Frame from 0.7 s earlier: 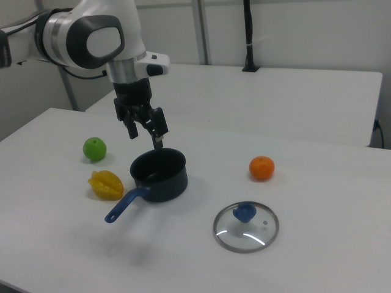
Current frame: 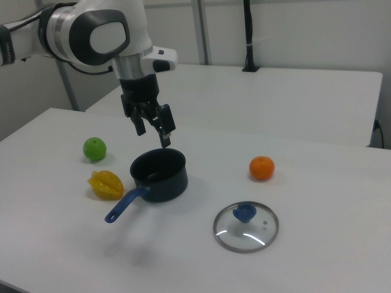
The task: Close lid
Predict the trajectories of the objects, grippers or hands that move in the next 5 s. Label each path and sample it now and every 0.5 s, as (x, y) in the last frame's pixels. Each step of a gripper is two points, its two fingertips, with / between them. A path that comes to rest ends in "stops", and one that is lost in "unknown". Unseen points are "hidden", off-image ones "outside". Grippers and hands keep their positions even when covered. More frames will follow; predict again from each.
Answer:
glass lid with blue knob: (246, 226) (246, 226) (246, 226) (246, 226) (246, 226) (245, 220) (243, 212) (232, 198) (199, 172) (168, 152) (152, 154)
gripper: (166, 146)/(143, 135) (185, 152)/(161, 141) (242, 193)/(215, 179) (255, 214)/(228, 200) (256, 218)/(232, 207) (254, 221)/(234, 212) (254, 220)/(236, 212) (245, 190)/(227, 182) (210, 161)/(194, 153) (173, 144)/(158, 138) (155, 148)/(140, 145)

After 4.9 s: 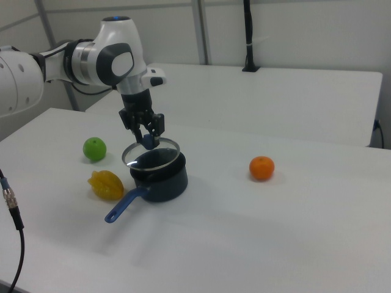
glass lid with blue knob: (151, 153) (154, 156) (157, 160) (159, 161) (158, 163) stops
gripper: (156, 146)/(141, 142) (160, 150)/(146, 148) (162, 153)/(148, 150) (162, 156)/(148, 153) (160, 156)/(146, 154) (159, 158)/(144, 155) (160, 158)/(145, 155) (160, 157)/(146, 154) (164, 154)/(141, 149) (155, 141)/(132, 135) (144, 137)/(121, 131)

